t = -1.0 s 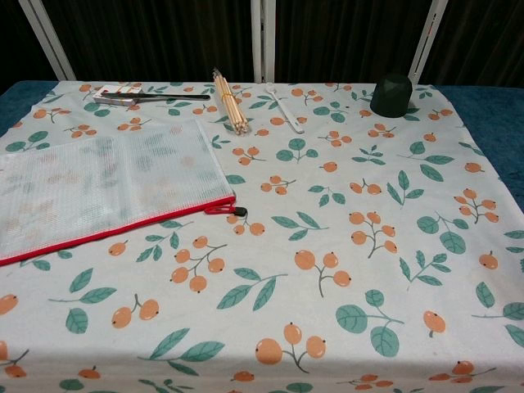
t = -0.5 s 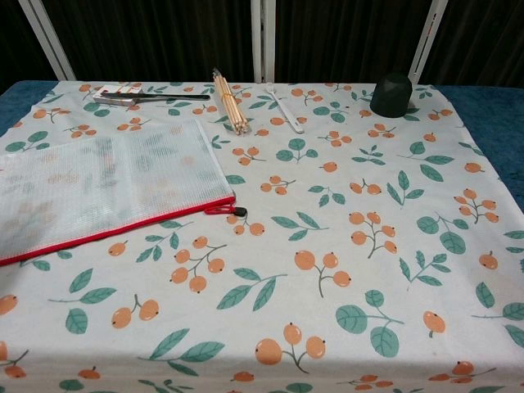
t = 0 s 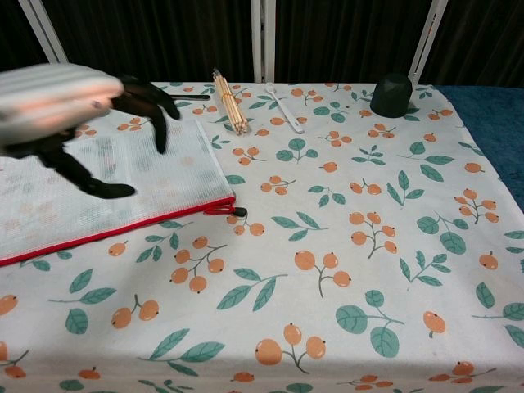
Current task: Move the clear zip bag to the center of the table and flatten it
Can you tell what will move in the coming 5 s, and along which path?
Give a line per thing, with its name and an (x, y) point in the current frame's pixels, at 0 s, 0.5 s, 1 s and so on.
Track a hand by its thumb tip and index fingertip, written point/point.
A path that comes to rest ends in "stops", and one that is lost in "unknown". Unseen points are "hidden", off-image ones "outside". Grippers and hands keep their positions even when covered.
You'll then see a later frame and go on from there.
clear mesh zip bag with red zipper: (105, 185) (105, 185) (105, 185) (103, 183) (98, 176) (81, 167) (72, 161) (70, 159) (73, 155) (92, 138) (128, 111)
left robot hand: (133, 191)/(161, 151) (209, 221)/(228, 194) (212, 221)/(223, 201) (215, 200)/(220, 188) (206, 155)/(209, 147) (152, 95)/(142, 85) (121, 72)/(109, 63) (110, 63)/(95, 55) (105, 59)/(89, 51) (91, 74)/(80, 63) (95, 117)/(95, 106)
right robot hand: outside outside outside outside outside (418, 66)/(401, 8) (263, 87)/(222, 42) (174, 98)/(140, 64) (146, 93)/(125, 62) (124, 53)/(113, 42) (134, 17)/(127, 4)

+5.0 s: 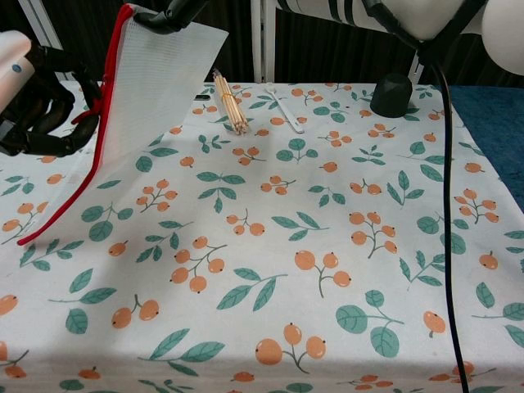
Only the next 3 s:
clear mesh zip bag with red zipper: (128, 111) (170, 92) (181, 85) (199, 103) (206, 175) (232, 195) (232, 195)
left robot hand: (95, 117)/(95, 106) (65, 168)/(68, 160) (43, 189)/(44, 181) (26, 190)/(23, 165) (0, 209)/(4, 169) outside outside
right robot hand: (134, 17)/(127, 4) (183, 3)/(171, 1) outside (227, 20)/(219, 4) (297, 115)/(278, 93) (410, 197)/(337, 120) outside

